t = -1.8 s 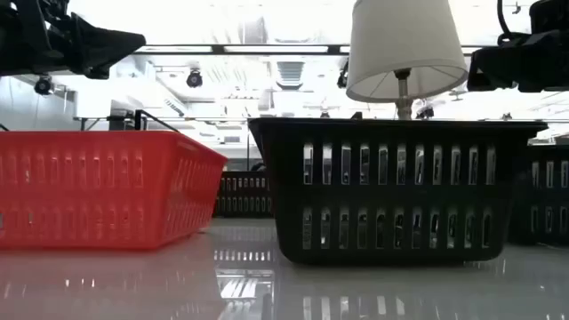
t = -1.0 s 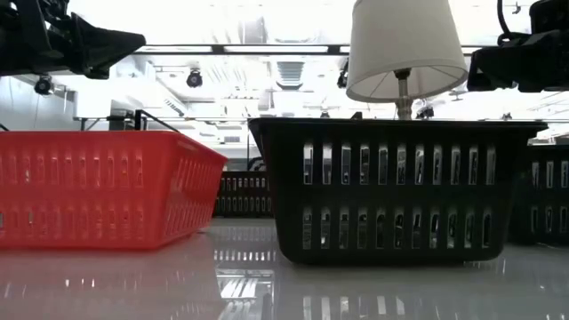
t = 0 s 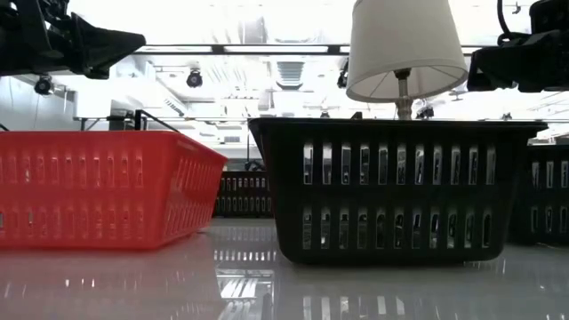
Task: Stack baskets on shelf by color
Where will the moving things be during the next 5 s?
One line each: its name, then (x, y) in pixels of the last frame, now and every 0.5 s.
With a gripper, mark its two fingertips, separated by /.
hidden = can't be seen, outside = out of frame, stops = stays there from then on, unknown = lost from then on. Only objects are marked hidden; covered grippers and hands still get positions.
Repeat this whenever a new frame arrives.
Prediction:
robot's left gripper: (148, 52)/(148, 52) (148, 52)/(148, 52) (144, 25)/(144, 25) outside (158, 2)/(158, 1) outside (291, 12)/(292, 12) (313, 78)/(314, 77) (312, 147)/(312, 147) (307, 155)/(320, 151) (303, 158)/(322, 152)
robot's right gripper: (475, 76)/(475, 76) (475, 76)/(475, 76) (446, 92)/(446, 92) (446, 92)/(446, 92) (449, 29)/(449, 29) (451, 18)/(451, 18) (451, 38)/(450, 38) (452, 42)/(452, 42) stops

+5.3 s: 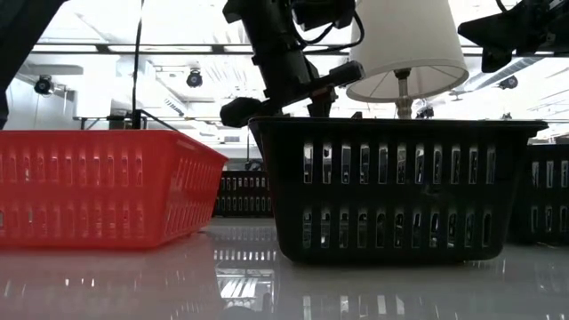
small black slotted basket: (265, 195) (265, 195) (265, 190) (265, 186) (282, 98) (243, 109) (204, 158) (200, 168) stops
robot's left gripper: (302, 158)/(321, 153) (299, 177)/(318, 172) (300, 185)/(310, 183) (293, 169)/(294, 169) (269, 73)/(269, 73) (222, 111)/(222, 111) (185, 150)/(185, 150) (187, 155)/(187, 155) (188, 153)/(186, 156) (227, 116)/(228, 117) (265, 144)/(265, 144)

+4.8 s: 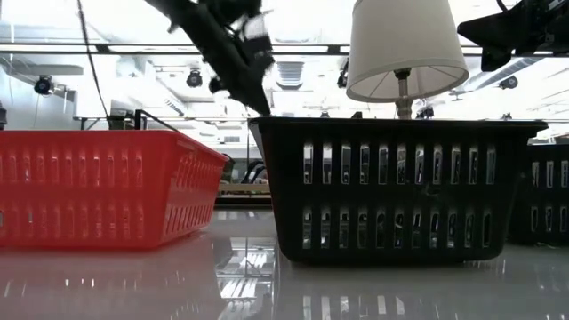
robot's left gripper: (267, 119)/(267, 119) (245, 159)/(245, 159) (234, 163)/(234, 163) (236, 155)/(236, 155) (277, 49)/(277, 49) outside outside outside outside outside outside
robot's right gripper: (451, 45)/(451, 45) (451, 45)/(451, 45) (451, 45)/(451, 45) (451, 45)/(451, 45) (450, 37)/(450, 38) (423, 19)/(423, 19) (378, 12)/(377, 12) (349, 59)/(349, 60) (366, 128)/(364, 130) (371, 182)/(367, 178) (364, 192)/(364, 191)

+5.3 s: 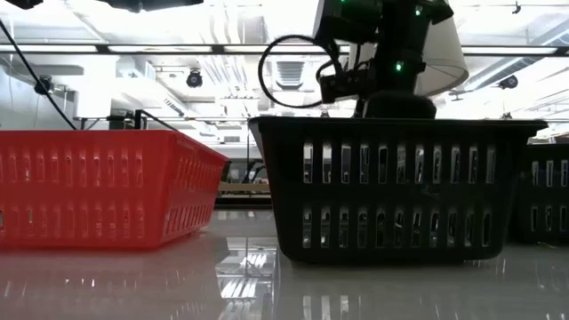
small black slotted basket: hidden (309, 108) (286, 125) (256, 146) (256, 164) stops
robot's left gripper: outside (184, 3)/(184, 3) outside outside outside outside outside outside outside (207, 5)/(207, 5) (215, 38)/(215, 38)
robot's right gripper: (364, 182)/(364, 182) (314, 108)/(313, 108) (258, 89)/(258, 89) (252, 140)/(252, 140) (250, 161)/(250, 161) (250, 163)/(251, 161) (252, 161)/(253, 158) (248, 149)/(250, 146) (270, 101)/(271, 100) (330, 60)/(330, 60) (386, 39)/(386, 39)

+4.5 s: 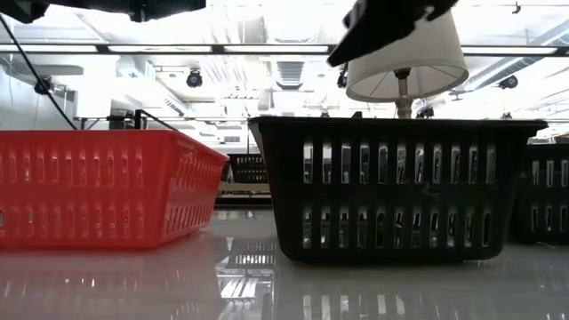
small red slotted basket: hidden hidden hidden hidden hidden hidden hidden (212, 91) (259, 75) (302, 89) (314, 114)
robot's left gripper: (207, 5)/(207, 5) (215, 38)/(215, 38) (188, 70)/(186, 66) (114, 126)/(98, 123) (105, 135)/(86, 133) (89, 157)/(69, 157) (73, 175)/(67, 176) (137, 109)/(137, 109) (244, 43)/(244, 43) (281, 97)/(281, 97) (298, 104)/(298, 104)
robot's right gripper: (330, 60)/(330, 60) (386, 39)/(386, 39) (403, 9)/(403, 9) (427, 11)/(427, 11) (428, 12)/(428, 12) (428, 12)/(428, 12) (428, 12)/(428, 12) (428, 14)/(428, 14) (431, 19)/(431, 19) (437, 25)/(437, 26) (438, 26)/(438, 26)

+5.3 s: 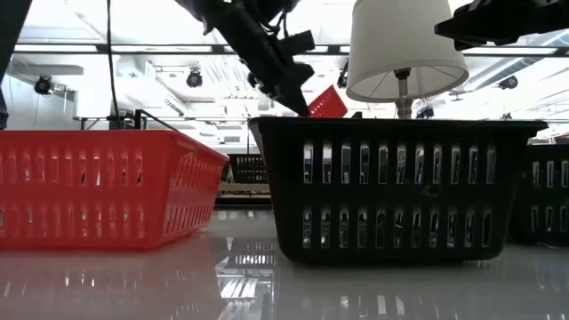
small red slotted basket: (317, 123) (320, 141) (320, 161) stops
robot's left gripper: (304, 115)/(304, 115) (310, 133)/(310, 133) (310, 135)/(312, 136) (313, 111)/(315, 112) (292, 33)/(293, 33) (238, 17)/(239, 17) (218, 18)/(219, 18) stops
robot's right gripper: (438, 26)/(437, 26) (437, 28)/(437, 28) (437, 31)/(437, 31) (437, 32)/(437, 32) (400, 23)/(400, 23) outside (286, 28)/(286, 28) (288, 101)/(288, 101) (289, 138)/(289, 138) (301, 153)/(301, 153) (302, 165)/(302, 165)

